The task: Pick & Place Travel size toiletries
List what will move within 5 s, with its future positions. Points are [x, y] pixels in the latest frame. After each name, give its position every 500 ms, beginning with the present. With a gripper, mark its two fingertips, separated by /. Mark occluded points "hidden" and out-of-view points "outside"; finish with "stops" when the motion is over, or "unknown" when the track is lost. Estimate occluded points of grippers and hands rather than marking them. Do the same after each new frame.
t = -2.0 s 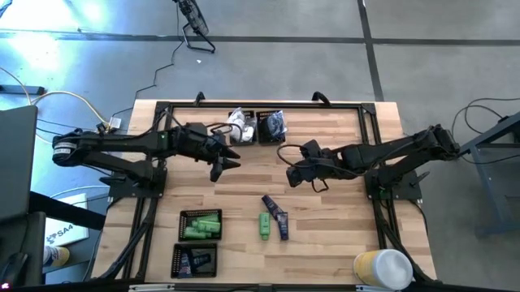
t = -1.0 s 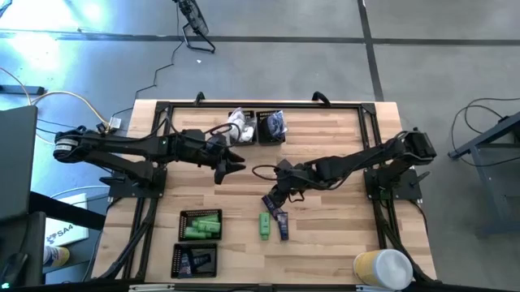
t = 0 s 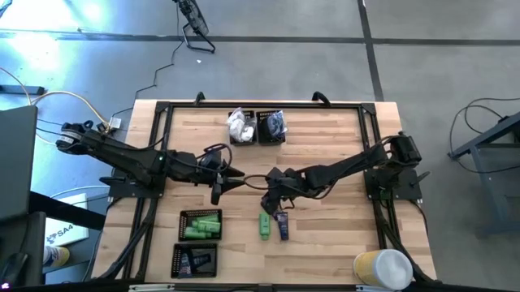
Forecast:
dark navy toiletry tube: [273, 207] hidden hidden hidden hidden hidden [265, 183] [265, 166] [264, 159] [263, 155] [264, 150]
robot's left gripper: [245, 174]/[246, 182] [245, 174]/[246, 182] [245, 174]/[246, 181] [245, 173]/[246, 181] [245, 174]/[246, 181] [244, 173]/[245, 180] [230, 161]/[229, 168] [223, 158]/[222, 165] [242, 170]/[243, 180] [257, 168]/[258, 177] [262, 159]/[265, 168]
robot's right gripper: [263, 198]/[269, 190] [262, 201]/[269, 193] [261, 204]/[267, 195] [262, 202]/[268, 194] [264, 201]/[268, 196] [265, 201]/[268, 196] [258, 188]/[261, 183] [255, 160]/[259, 155] [257, 150]/[260, 145] [256, 143]/[260, 138] [257, 136]/[261, 132]

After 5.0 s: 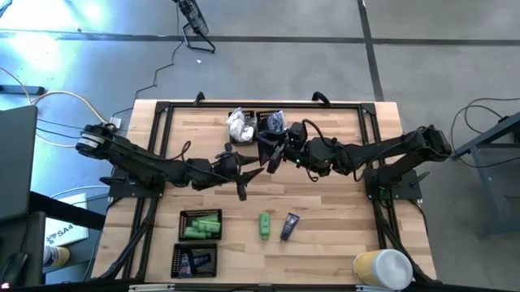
dark navy toiletry tube: [264, 150] [265, 148] [263, 148] [262, 150] [262, 152] [262, 152] [262, 152] [262, 152] [261, 152] [259, 153] [244, 162]
robot's left gripper: [262, 159]/[265, 168] [263, 155]/[267, 164] [264, 155]/[267, 164] [263, 155]/[267, 164] [262, 156]/[266, 164] [264, 158]/[265, 161] [264, 160]/[264, 160] [264, 161]/[264, 161] [261, 160]/[261, 160] [261, 162]/[261, 162] [245, 167]/[246, 167]
robot's right gripper: [257, 136]/[261, 132] [259, 131]/[263, 128] [257, 133]/[261, 129] [255, 136]/[259, 131] [253, 138]/[258, 133] [253, 139]/[257, 134] [250, 143]/[256, 136] [262, 135]/[271, 121] [291, 145]/[296, 131] [295, 151]/[297, 147] [296, 148]/[296, 147]

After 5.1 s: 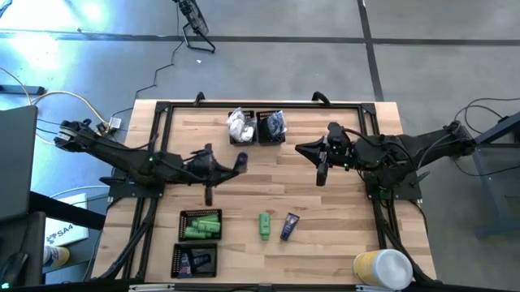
dark navy toiletry tube: [240, 164] [227, 188] [210, 222] [202, 238] [195, 253] [195, 256] [196, 259] [196, 262] stops
robot's left gripper: [241, 171]/[241, 171] [225, 196]/[225, 196] [203, 231]/[203, 232] [179, 251]/[179, 251] [181, 259]/[181, 259] [180, 260]/[180, 260] [178, 258]/[178, 264] [173, 261]/[175, 266] [177, 265]/[178, 270] [200, 257]/[200, 261] [228, 210]/[228, 215]
robot's right gripper: [296, 148]/[296, 147] [296, 148]/[296, 147] [296, 142]/[296, 141] [296, 141]/[296, 140] [296, 136]/[296, 135] [296, 136]/[296, 136] [296, 136]/[296, 136] [296, 140]/[296, 139] stops

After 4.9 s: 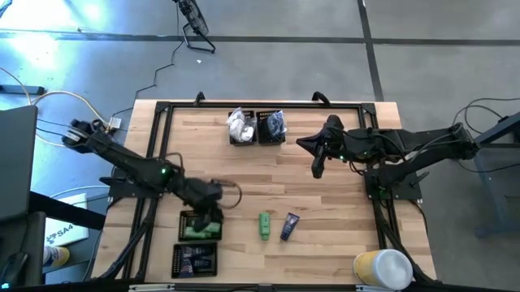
robot's left gripper: [223, 221]/[222, 226] [246, 167]/[246, 172] [235, 137]/[236, 142] [221, 119]/[223, 124] [219, 114]/[221, 118] [219, 114]/[221, 119] [219, 115]/[222, 120] [219, 119]/[221, 123] stops
robot's right gripper: [297, 141]/[297, 141] [291, 146]/[292, 145] [285, 145]/[285, 145] [283, 137]/[284, 136] [287, 153]/[287, 153] [292, 179]/[292, 179] [293, 196]/[296, 193] [291, 221]/[299, 219] [287, 240]/[294, 240] [278, 236]/[289, 238] [281, 225]/[290, 227]

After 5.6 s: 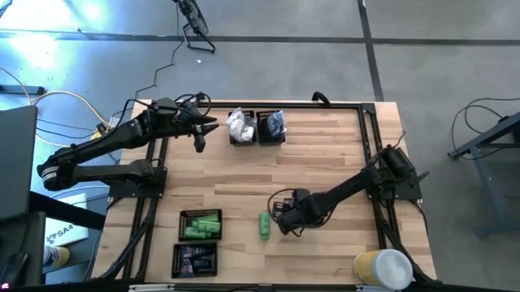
dark blue toiletry tube: [288, 212] [290, 208] [292, 205] [292, 204] [292, 204] [292, 204] [292, 204] [292, 204] [292, 204] [292, 204] [289, 197]
robot's right gripper: [286, 210]/[294, 212] [290, 204]/[298, 205] [297, 199]/[305, 199] [297, 205]/[307, 204] [291, 208]/[304, 206] [291, 211]/[303, 209] [294, 212]/[305, 210] [295, 212]/[302, 211] [294, 212]/[302, 210] [295, 212]/[301, 210] [293, 208]/[299, 206]

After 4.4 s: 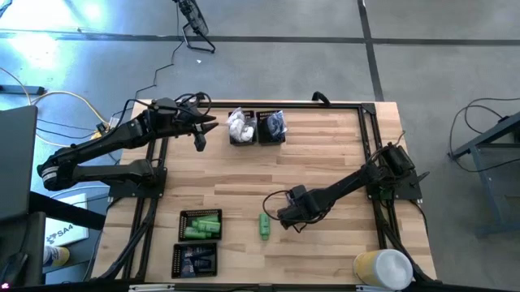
dark blue toiletry tube: [292, 204] [290, 198] [284, 183] [275, 164] [266, 155] [262, 152] stops
robot's left gripper: [216, 118]/[218, 123] [216, 118]/[218, 123] [216, 118]/[218, 122] [218, 121]/[221, 124] [238, 131]/[240, 133] [254, 137]/[254, 139] [256, 138]/[257, 140] [254, 136]/[256, 138] [254, 143]/[256, 145] stops
robot's right gripper: [295, 213]/[301, 211] [294, 210]/[299, 208] [287, 192]/[293, 190] [275, 169]/[280, 166] [263, 161]/[268, 157] stops

